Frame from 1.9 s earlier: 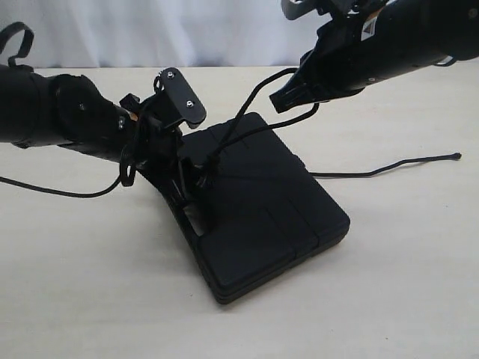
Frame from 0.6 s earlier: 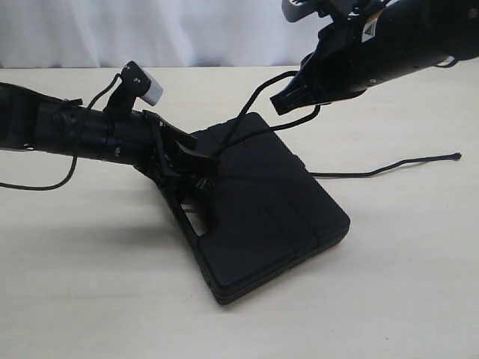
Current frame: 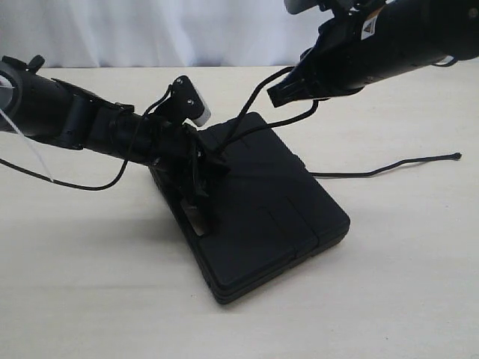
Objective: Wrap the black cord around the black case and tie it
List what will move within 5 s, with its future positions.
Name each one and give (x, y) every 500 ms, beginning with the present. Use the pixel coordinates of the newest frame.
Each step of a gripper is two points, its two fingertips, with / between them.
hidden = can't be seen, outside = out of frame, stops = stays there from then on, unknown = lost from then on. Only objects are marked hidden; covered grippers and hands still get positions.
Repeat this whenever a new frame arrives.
black cord: (299, 135) (301, 137) (302, 143) (303, 148) (299, 148) (296, 146) (289, 133) (273, 135) (275, 136) (273, 137) (270, 139)
robot's left gripper: (224, 164)/(227, 170) (228, 162)/(231, 168) (230, 167)/(233, 173) (226, 172)/(228, 178) (226, 172)/(228, 178) (226, 172)/(228, 178) (230, 162)/(232, 168) (223, 160)/(227, 165) (235, 175)/(238, 180) (209, 166)/(211, 169) (223, 199)/(224, 202)
robot's right gripper: (294, 87)/(298, 85) (383, 39)/(432, 29) (406, 150)/(446, 154) (379, 158)/(414, 168) (377, 167)/(405, 177) (384, 164)/(389, 165) (373, 157)/(376, 157) (329, 172)/(332, 169) (339, 149)/(342, 146) (323, 153)/(326, 150) (309, 150)/(311, 147)

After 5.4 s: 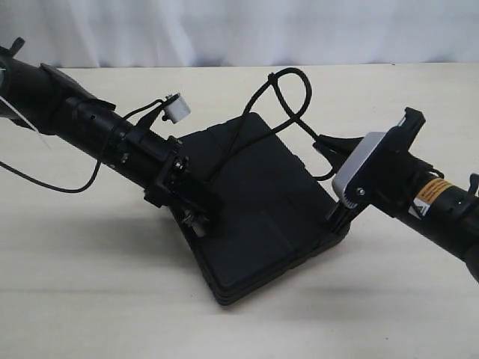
black cord: (268, 140) (262, 151) (254, 146) (257, 140) (262, 133) (262, 145) (265, 154) (267, 158) (266, 161) stops
robot's left gripper: (222, 207)/(222, 210) (211, 219)/(211, 223) (204, 204)/(204, 207) (218, 211)/(219, 214) (213, 185)/(212, 189) (206, 193)/(204, 199) (215, 200)/(213, 206) (228, 196)/(226, 203) (229, 154)/(226, 187) (237, 101)/(245, 128) (243, 115)/(246, 125)
robot's right gripper: (317, 146)/(320, 143) (322, 167)/(324, 164) (317, 165)/(319, 161) (331, 155)/(333, 152) (353, 131)/(355, 128) (328, 158)/(328, 155) (321, 168)/(321, 165) (297, 162)/(297, 158) (297, 159)/(297, 156) stops

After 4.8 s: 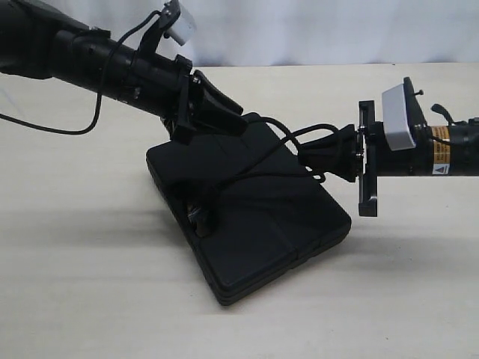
black plastic case: (247, 205) (247, 205) (247, 205) (247, 205) (247, 205) (247, 205) (247, 205) (247, 205) (249, 204) (258, 200) (173, 205)
black cord: (265, 163) (265, 161) (269, 165) (263, 171) (261, 174) (262, 172) (278, 159) (281, 156) (282, 156) (286, 156) (264, 161)
robot's left gripper: (241, 113)/(247, 128) (248, 123)/(248, 124) (251, 120)/(251, 120) (250, 98)/(250, 98) (250, 111)/(250, 112) (258, 94)/(259, 97) (161, 82)/(182, 89) (171, 193)/(196, 196) (165, 200)/(192, 201) (182, 207)/(207, 208) (127, 167)/(138, 167)
robot's right gripper: (297, 155)/(297, 152) (297, 149)/(297, 146) (320, 157)/(340, 140) (323, 125)/(329, 101) (278, 144)/(285, 119) (280, 133)/(281, 129) (306, 83)/(309, 81) (308, 84)/(310, 82) (308, 84)/(310, 82) (307, 89)/(309, 88) (346, 69)/(349, 68)

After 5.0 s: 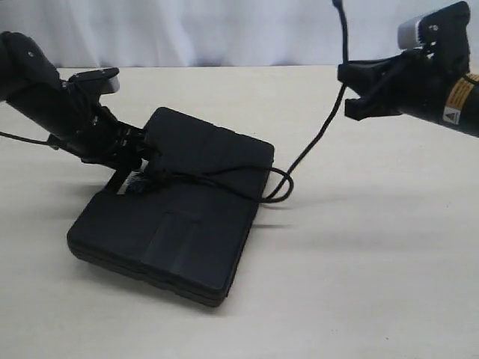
black plastic case: (174, 205) (157, 199) (142, 192) (146, 182) (145, 181) (139, 181) stops
black cord: (264, 162) (268, 157) (270, 153) (264, 152) (261, 156) (259, 162) stops
robot's left gripper: (131, 165)/(142, 165) (106, 167)/(117, 167) (86, 175)/(96, 173) (83, 160)/(93, 158) (85, 160)/(95, 158) (77, 144)/(98, 140) (95, 119)/(104, 118) (76, 140)/(77, 140) outside stops
robot's right gripper: (340, 71)/(343, 70) (407, 66)/(410, 67) (462, 103)/(465, 104) (469, 127)/(473, 128) (472, 128)/(478, 130) (470, 115)/outside (433, 120)/(446, 121) (431, 158)/(435, 157) outside outside outside

